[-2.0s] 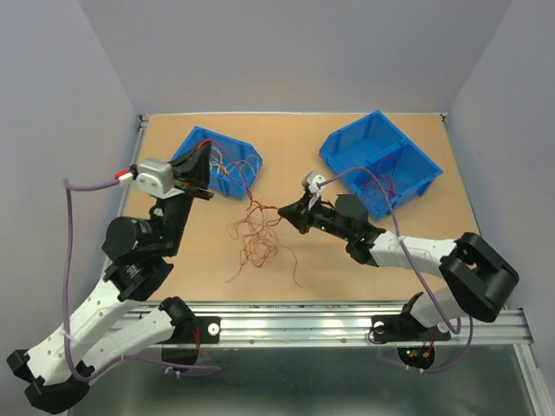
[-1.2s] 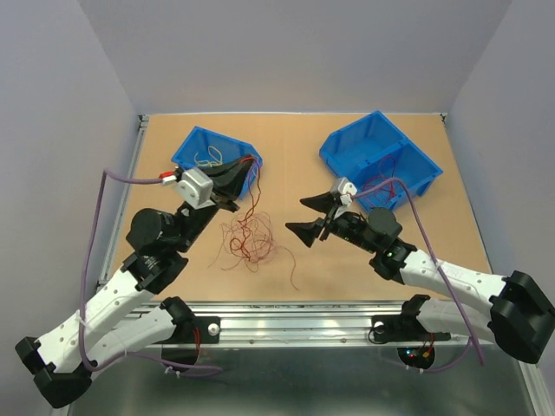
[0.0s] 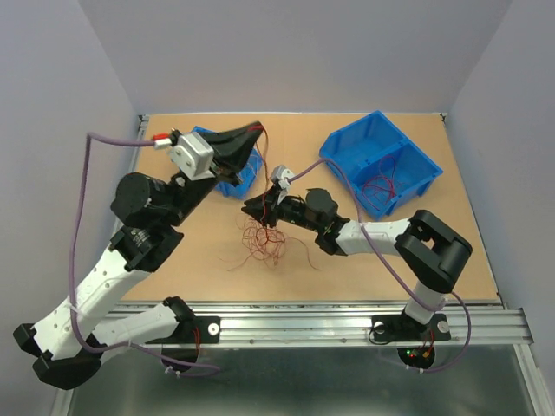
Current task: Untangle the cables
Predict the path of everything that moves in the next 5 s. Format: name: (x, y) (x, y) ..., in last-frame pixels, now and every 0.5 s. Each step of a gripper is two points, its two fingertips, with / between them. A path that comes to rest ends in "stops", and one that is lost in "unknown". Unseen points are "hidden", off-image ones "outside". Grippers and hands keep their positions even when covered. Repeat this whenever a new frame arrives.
thick red cable: (263, 206) (253, 197) (243, 188) (240, 178) (236, 168) (238, 166) (219, 147) (190, 121) (103, 150) (154, 141) (217, 209)
tangle of thin orange-red cable: (264, 243) (256, 243) (248, 244) (248, 244) (250, 244) (251, 245) (251, 245) (251, 245) (257, 238) stops
robot's left gripper: (260, 122)/(260, 122) (140, 34)/(140, 34) (208, 77)/(208, 77) (224, 77)/(224, 77) (219, 71)/(219, 71) (214, 68)/(214, 68) (208, 57)/(208, 57) outside outside (106, 59)/(106, 59) (248, 141)/(248, 141)
robot's right gripper: (241, 207)/(243, 202) (241, 213)/(242, 212) (252, 231)/(262, 205) (239, 242)/(245, 221) (233, 237)/(245, 217) (223, 226)/(236, 207) (209, 217)/(217, 201) (218, 202)/(218, 202) (281, 190)/(281, 190) (254, 225)/(269, 206) (249, 227)/(262, 201)

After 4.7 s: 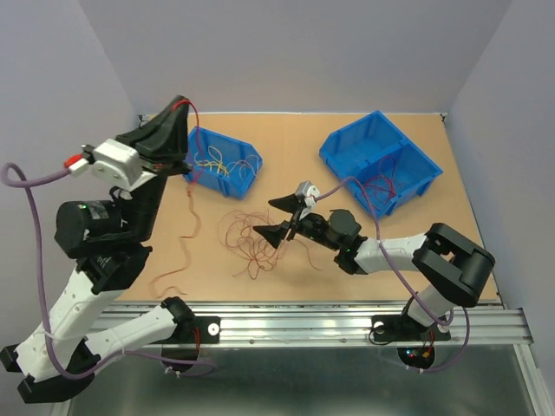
thick red cable: (186, 195) (238, 218) (260, 222) (267, 222) (293, 208) (326, 171) (361, 155) (385, 164) (393, 179) (393, 172) (388, 160)
tangle of thin orange-red cable: (253, 241) (259, 240) (262, 240) (262, 240) (264, 240) stops
thin dark red cable: (263, 244) (270, 243) (274, 243) (275, 242) (278, 242) stops
robot's left gripper: (190, 95)/(190, 95) (264, 162)/(264, 162) (238, 149)/(238, 149) (233, 139)/(233, 139) (270, 161)/(270, 161) (320, 167)/(320, 167) (368, 137)/(368, 137) (398, 147)/(398, 147) (400, 171)/(400, 171) (385, 169)/(385, 169) (381, 149)/(381, 149)
robot's right gripper: (253, 225)/(267, 202) (240, 215)/(245, 202) (242, 213)/(242, 213) (258, 229)/(258, 229) (287, 137)/(287, 137) (342, 100)/(342, 100) (405, 86)/(405, 86) (415, 93)/(415, 93) (403, 128)/(403, 128) (394, 117)/(394, 117) (393, 84)/(393, 84)

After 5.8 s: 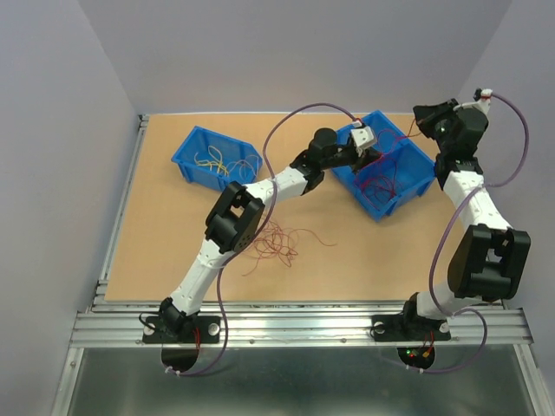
thick red cable: (388, 160) (390, 179) (387, 184) stops
robot's left gripper: (382, 156)/(382, 156) (383, 168)/(387, 175) (361, 147)/(374, 170) (295, 135)/(315, 159) (254, 165)/(275, 191) (253, 169)/(274, 192) (251, 173)/(272, 196) (255, 177)/(274, 201) (264, 186)/(279, 212) stops
robot's right gripper: (413, 107)/(413, 107) (418, 138)/(418, 138) (416, 153)/(416, 153) (399, 154)/(399, 154) (391, 180)/(391, 180) (394, 151)/(412, 162) (383, 156)/(400, 166) (385, 160)/(400, 173) (413, 164)/(424, 175) (420, 172)/(434, 189) (426, 178)/(428, 181)

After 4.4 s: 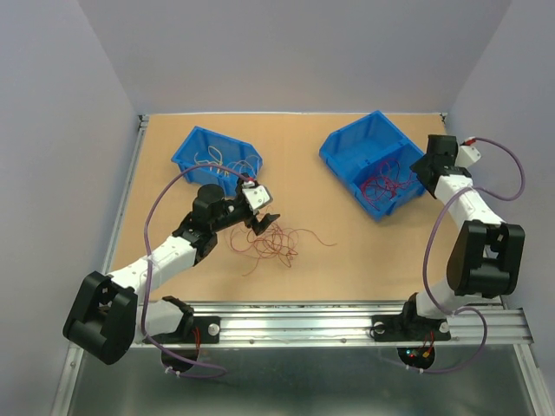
thick red cable: (386, 185) (386, 186) (384, 191) (385, 192) (383, 192) (381, 193) stops
robot's left gripper: (265, 188)/(279, 214) (265, 189)/(279, 215) (266, 188)/(280, 215) (266, 187)/(280, 214) (266, 188)/(280, 215) (266, 189)/(280, 215) (267, 189)/(280, 216) (267, 190)/(280, 217) (264, 179)/(281, 204) (279, 195)/(291, 222) (278, 194)/(290, 221)
robot's right gripper: (422, 171)/(436, 188) (426, 179)/(428, 181) (423, 175)/(428, 180) (428, 167)/(437, 177) (426, 172)/(426, 172) (387, 158)/(387, 158) (393, 161)/(393, 161) (382, 189)/(382, 189) (390, 160)/(402, 170) (397, 161)/(405, 168) (386, 191)/(386, 191)

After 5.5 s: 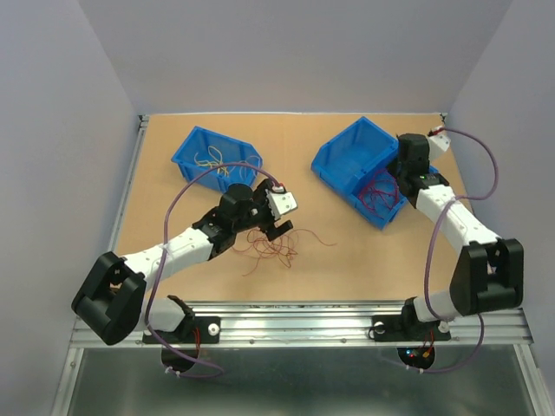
tangle of thin orange-red cable: (267, 240) (267, 240) (267, 240) (270, 241) (275, 238) (276, 239) (278, 244) stops
thin dark red cable: (281, 242) (281, 242) (281, 242) (280, 238) (279, 210) (272, 172) (273, 178) (275, 179) (280, 187) (282, 190) (295, 190)
robot's left gripper: (279, 196)/(291, 223) (286, 214)/(290, 243) (284, 236)/(283, 256) (286, 236)/(286, 236) (291, 181)/(291, 181) (274, 125)/(274, 125) (275, 129)/(275, 129) (281, 133)/(281, 133) (293, 141)/(293, 141) (295, 139)/(295, 139) (263, 145)/(277, 157)
robot's right gripper: (395, 162)/(400, 167) (382, 154)/(404, 172) (380, 154)/(403, 170) (356, 156)/(379, 166) (300, 179)/(320, 172) (275, 208)/(291, 192) (279, 207)/(293, 187) (282, 220)/(292, 192) (282, 217)/(293, 190) (283, 210)/(283, 210) (300, 189)/(300, 189)

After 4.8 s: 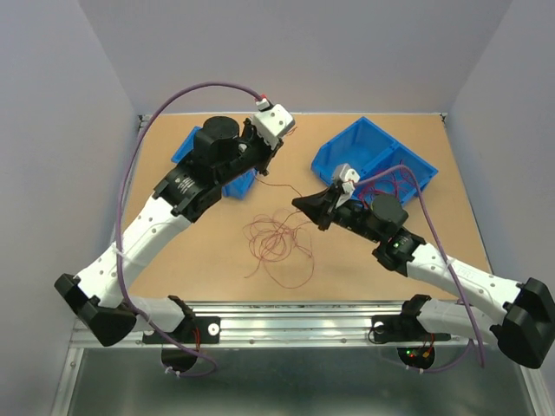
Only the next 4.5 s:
thin dark red cable: (283, 192) (314, 186) (344, 180) (375, 174) (386, 177) (387, 182) (385, 185) (383, 188) stops
robot's left gripper: (282, 141)/(282, 141) (260, 160)/(277, 178) (262, 169)/(278, 185) (263, 165)/(279, 182) (263, 165)/(279, 181) (263, 166)/(279, 182) (263, 166)/(279, 182) (265, 167)/(281, 184) (272, 180)/(285, 199) (288, 195)/(300, 221)
robot's right gripper: (292, 199)/(292, 199) (324, 174)/(324, 174) (366, 156)/(366, 156) (396, 155)/(396, 155) (407, 168)/(407, 168) (402, 188)/(402, 188) (412, 184)/(412, 184) (406, 184)/(407, 186) (408, 167)/(416, 178) (379, 162)/(403, 179)

